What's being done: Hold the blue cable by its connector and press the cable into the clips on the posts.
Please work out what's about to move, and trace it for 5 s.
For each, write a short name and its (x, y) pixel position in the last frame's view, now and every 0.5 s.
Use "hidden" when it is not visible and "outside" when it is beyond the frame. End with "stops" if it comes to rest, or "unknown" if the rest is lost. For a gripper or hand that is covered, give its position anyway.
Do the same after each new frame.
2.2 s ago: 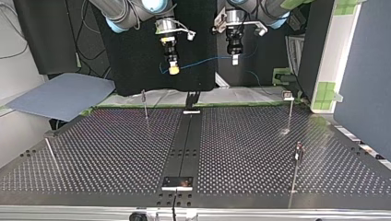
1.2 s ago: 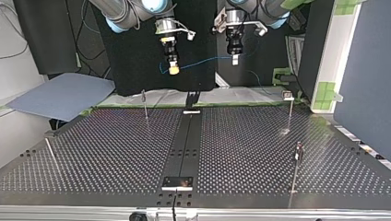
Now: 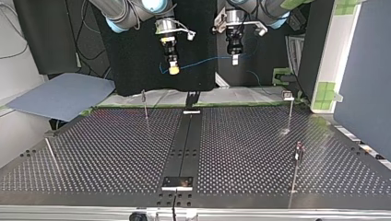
blue cable: (221, 57) (221, 57) (221, 57) (221, 57) (221, 57) (221, 57) (220, 55) (220, 54) (223, 59) (227, 72) (232, 89)
robot's left gripper: (235, 64) (235, 64) (235, 64) (235, 64) (235, 64) (235, 64) (230, 60) (230, 53) (231, 61) (239, 72) (244, 91)
robot's right gripper: (175, 70) (175, 70) (175, 70) (175, 70) (175, 70) (175, 70) (182, 72) (185, 70) (186, 76) (192, 93) (189, 115)

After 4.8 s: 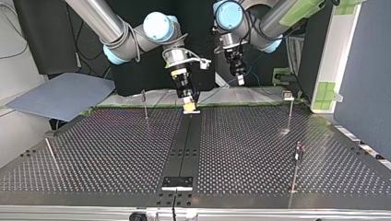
blue cable: (230, 81) (235, 101) (248, 109) (260, 113) (268, 118) (272, 124) (273, 133) (275, 140) (276, 143) (279, 149) (281, 154)
robot's left gripper: (241, 83) (251, 105) (271, 117) (298, 118) (320, 125) (325, 133) (322, 145) (326, 155) (327, 160) (338, 172) (336, 183)
robot's right gripper: (191, 106) (185, 121) (195, 124) (208, 132) (212, 138) (214, 144) (214, 148) (213, 149) (210, 150) (209, 157) (210, 164)

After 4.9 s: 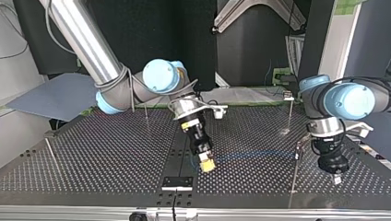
blue cable: (281, 153) (281, 155) (281, 155) (280, 154) (280, 153) (279, 150) stops
robot's left gripper: (338, 182) (329, 184) (327, 183) (329, 174) (320, 155) (321, 148) (315, 139) (306, 122) (305, 122) (311, 133) (311, 138)
robot's right gripper: (209, 164) (209, 173) stops

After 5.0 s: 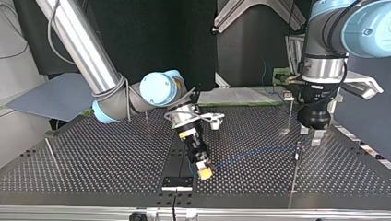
robot's left gripper: (311, 138) (309, 138) (290, 136) (275, 141) (279, 150) (279, 162) (278, 160) (273, 156) (274, 159) (270, 160) (267, 155)
robot's right gripper: (207, 171) (208, 170) (207, 170) (206, 170) (206, 170) (206, 169) (206, 169) (206, 169) (206, 168) (206, 168) (200, 160)

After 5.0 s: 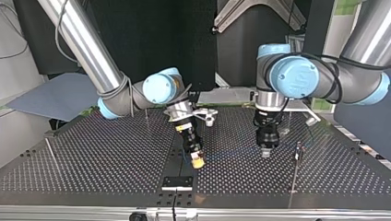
blue cable: (277, 147) (275, 143) (274, 139) (272, 135) (270, 130) (266, 127) (261, 123) (255, 119) (249, 116) (243, 113) (240, 110)
robot's left gripper: (267, 155) (253, 143) (244, 129) (234, 121) (229, 113) (224, 106) (216, 99) (202, 91) (187, 84) (182, 81) (178, 81)
robot's right gripper: (200, 160) (201, 144) (192, 131) (189, 120) (184, 111) (179, 97) (168, 86) (155, 80) (142, 73) (133, 75) (127, 84)

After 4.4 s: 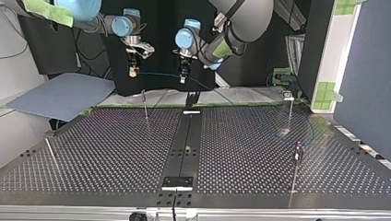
blue cable: (244, 114) (240, 110) (237, 107) (234, 105) (233, 105) (232, 110) (232, 112) (232, 112) (232, 114) (232, 117) (232, 120)
robot's left gripper: (183, 82) (179, 80) (172, 83) (166, 79) (160, 86) (158, 95) (161, 93) (163, 97) (162, 102) (168, 102) (163, 110)
robot's right gripper: (135, 72) (128, 83) (119, 85) (112, 86) (111, 91) (105, 94) (107, 95) (106, 98) (107, 101) (105, 105) (104, 108)

